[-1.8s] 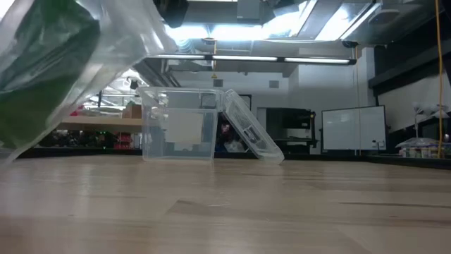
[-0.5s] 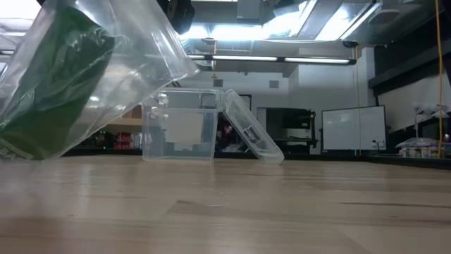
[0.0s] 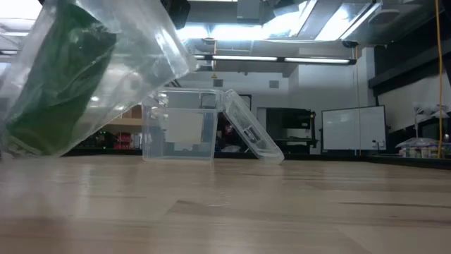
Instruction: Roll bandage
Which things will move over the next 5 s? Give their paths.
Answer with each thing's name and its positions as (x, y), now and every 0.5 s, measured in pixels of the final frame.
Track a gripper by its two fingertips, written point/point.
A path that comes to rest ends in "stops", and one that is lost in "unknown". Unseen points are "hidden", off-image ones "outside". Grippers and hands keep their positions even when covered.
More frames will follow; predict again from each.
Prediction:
clear zipper bag: (86, 67) (76, 63) (74, 62) (74, 62) (77, 68) (83, 77) (88, 87) (84, 79) (76, 62) (76, 57) (76, 58)
green bandage roll: (60, 81) (38, 78) (35, 78) (36, 79) (39, 84) (43, 93) (46, 101) (40, 94) (28, 77) (20, 63) (22, 67)

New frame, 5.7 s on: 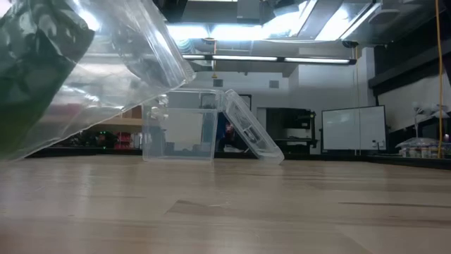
clear zipper bag: (76, 60) (75, 59) (67, 57) (60, 59) (69, 67) (64, 64) (67, 61) (70, 67) (74, 85) (78, 88) (62, 62)
green bandage roll: (24, 72) (21, 70) (14, 57) (9, 52) (25, 85) (25, 82) (18, 73) (23, 80) (32, 100) (39, 104) (30, 79)

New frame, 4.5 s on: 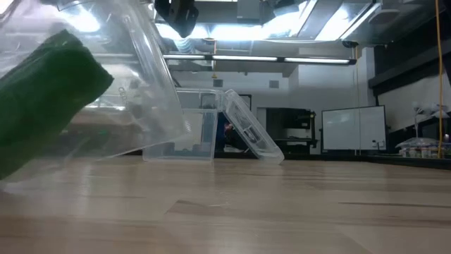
clear zipper bag: (78, 88) (62, 62) (60, 57) (58, 51) (41, 39) (54, 61) (78, 91) (85, 90) (59, 68) (55, 58) (55, 48)
green bandage roll: (39, 104) (30, 79) (24, 70) (19, 61) (10, 41) (27, 70) (49, 110) (54, 110) (36, 87) (27, 72) (28, 49)

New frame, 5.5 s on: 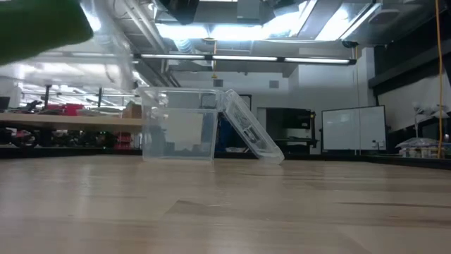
clear zipper bag: (55, 39) (155, 123) (208, 171) (208, 171) (208, 171) (208, 171) (208, 171) (208, 171) (208, 171) (208, 171) (194, 175)
green bandage roll: (28, 27) (81, 116) (154, 172) (154, 172) (154, 172) (154, 172) (154, 172) (154, 172) (154, 172) (154, 172) (134, 171)
robot's left gripper: outside outside outside outside (105, 14)/outside (155, 48)/(148, 37) (164, 48)/(159, 35) (150, 39)/(143, 24) (142, 34)/(131, 19) (135, 48)/(125, 34) (134, 46)/(123, 33)
robot's right gripper: outside outside outside outside outside outside outside outside outside (382, 113)/(409, 184) (312, 142)/(349, 204)

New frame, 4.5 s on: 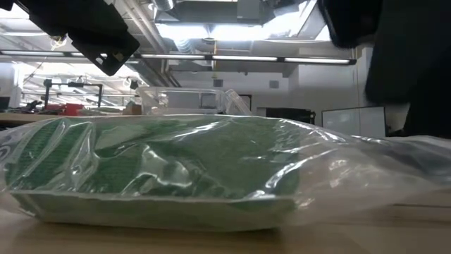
clear zipper bag: (208, 171) (194, 175) (180, 176) (173, 138) (193, 126) (214, 114) (194, 99) (194, 91) (198, 88) (205, 88) (205, 87)
green bandage roll: (154, 172) (134, 171) (123, 173) (159, 134) (197, 138) (236, 143) (209, 134) (221, 125) (225, 118) (224, 113) (218, 109)
robot's left gripper: (135, 48)/(125, 34) (134, 46)/(123, 33) (133, 46)/(122, 33) (134, 44)/(122, 31) (159, 9)/outside (166, 39)/(160, 25) (160, 20)/(152, 1) outside (182, 13)/outside outside outside
robot's right gripper: (382, 113)/(409, 184) (312, 142)/(349, 204) (328, 174)/(329, 177) (407, 236)/(406, 235) (341, 212)/(340, 212) (291, 123)/(291, 123) (274, 86)/(274, 86) (284, 89)/(284, 89) (270, 51)/(269, 51) (288, 64)/(288, 64) (271, 55)/(270, 55)

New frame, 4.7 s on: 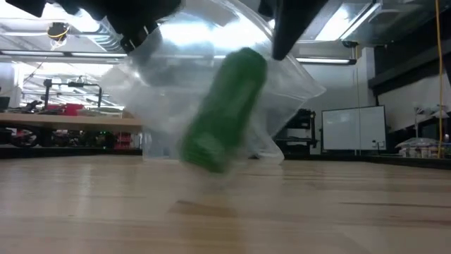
clear zipper bag: (208, 88) (204, 87) (200, 85) (196, 83) (198, 89) (174, 110) (152, 114) (131, 113) (124, 112) stops
green bandage roll: (224, 111) (214, 109) (204, 107) (195, 104) (193, 113) (163, 131) (136, 135) (112, 134) (103, 133) stops
robot's left gripper: (183, 4)/outside outside outside outside outside (184, 18)/(184, 18) (170, 12)/(170, 12) (170, 11)/(170, 11) (171, 10)/(171, 10) (174, 12)/(174, 12) (175, 12)/(175, 12)
robot's right gripper: (281, 60)/(281, 60) (270, 55)/(270, 55) (261, 48)/(261, 48) (261, 48)/(261, 49) (260, 48)/(258, 51) (253, 38)/(248, 50) (185, 15)/(191, 31) outside/(180, 14) outside/(179, 8) outside/(178, 5) outside/(180, 9)

